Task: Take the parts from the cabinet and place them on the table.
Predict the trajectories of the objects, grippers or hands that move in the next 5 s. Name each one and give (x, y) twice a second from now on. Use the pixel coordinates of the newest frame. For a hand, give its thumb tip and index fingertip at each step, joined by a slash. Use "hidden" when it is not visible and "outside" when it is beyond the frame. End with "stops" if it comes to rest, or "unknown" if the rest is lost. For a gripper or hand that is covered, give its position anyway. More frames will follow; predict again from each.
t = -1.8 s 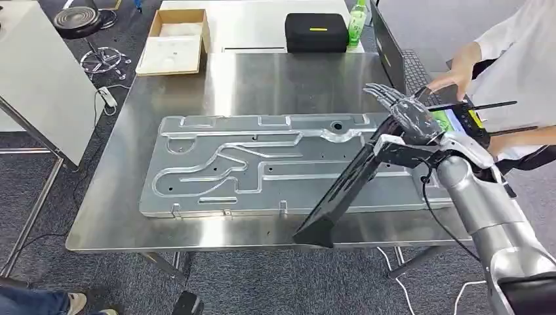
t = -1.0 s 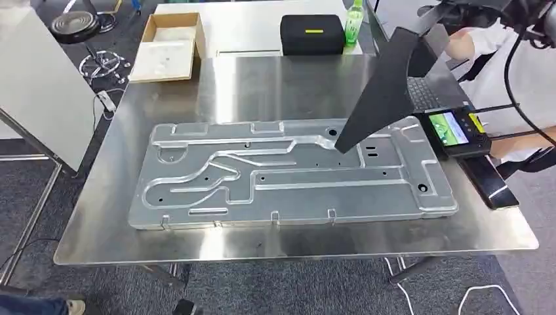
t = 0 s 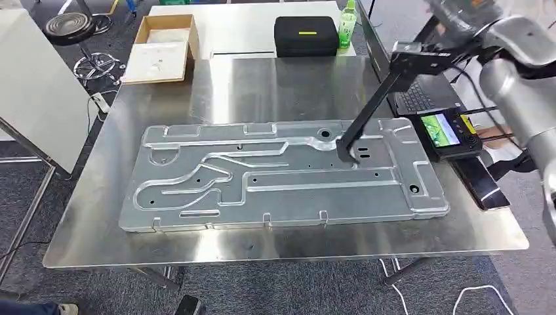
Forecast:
black plastic panel with cutouts: (390, 84) (380, 98) (370, 107) (303, 67) (324, 130) (315, 175) (317, 184) (315, 169) (312, 149) (309, 121) (309, 105)
right robot hand: (405, 49)/(426, 1) (381, 77)/(378, 19) (368, 88)/(354, 25) (357, 95)/(346, 31) (348, 97)/(343, 31) (342, 96)/(346, 28) (334, 113)/(342, 45) (332, 117)/(343, 48) (333, 117)/(345, 48) (337, 114)/(352, 45) (342, 118)/(361, 47)
left hand of person in white shirt: (443, 37)/(429, 23) (417, 20)/(399, 10) (408, 16)/(390, 10) (375, 13)/(358, 4) (403, 83)/(386, 78) (405, 127)/(402, 154) (493, 98)/(485, 107) (490, 85)/(482, 90) (464, 77)/(458, 81) (456, 62)/(451, 67) (448, 60)/(443, 64)
right hand of person in white shirt: (480, 134)/(477, 144) outside outside outside outside outside (492, 139)/(488, 150) (483, 123)/(480, 133) (471, 103)/(469, 111) (464, 80)/(460, 87) (454, 71)/(450, 78)

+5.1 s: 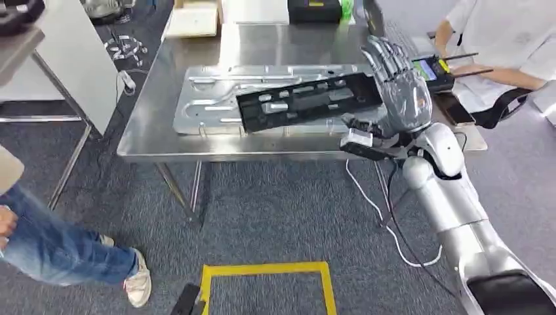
black plastic panel with cutouts: (309, 102) (305, 78) (308, 59) (311, 46) (299, 33) (291, 29) (309, 27) (349, 28) (403, 37) (452, 57) (500, 77)
right robot hand: (343, 118)/(362, 48) (357, 136)/(385, 73) (387, 213)/(415, 162) (419, 314)/(441, 271) outside outside outside outside outside outside outside
left hand of person in white shirt: (447, 59)/(441, 64) (442, 37)/(436, 41) (441, 23)/(435, 26) (439, 18)/(433, 21) (427, 10)/(420, 14) (419, 10)/(413, 14) (436, 11)/(431, 17) (483, 20)/(477, 24) outside outside outside
right hand of person in white shirt: (452, 70)/(448, 77) (446, 51)/(443, 59) (443, 39)/(441, 48) (439, 31)/(438, 42) (423, 18)/(424, 28) (417, 12)/(417, 22) (435, 19)/(435, 29) (482, 34)/(482, 44) (543, 52)/(546, 65) outside outside
hand of person in jeans: (0, 239)/(3, 250) (4, 210)/(16, 217) (19, 179)/(36, 184) (39, 153)/(56, 158) (44, 138)/(60, 144) (46, 133)/(61, 139) (69, 115)/(83, 121) (109, 97)/(121, 103) (149, 84)/(156, 92) (208, 72)/(215, 79) (268, 59)/(274, 66)

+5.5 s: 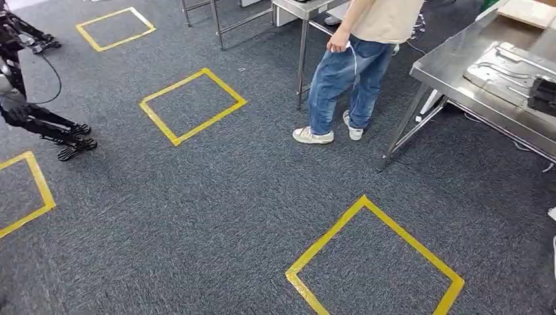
hand of person in jeans: (328, 47)/(333, 52) (375, 43)/(378, 49) outside outside outside outside outside outside outside outside outside

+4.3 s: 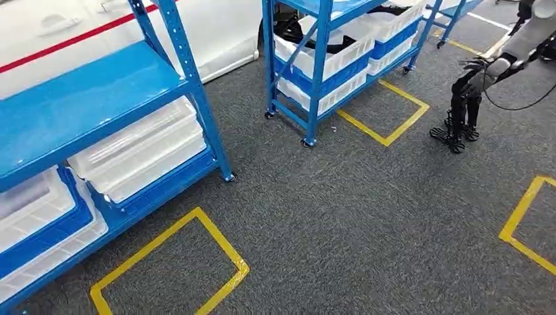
right hand of person in grey trousers: outside outside outside outside outside outside outside outside (42, 22)/(44, 31) (104, 4)/(107, 11) (125, 4)/(127, 12)

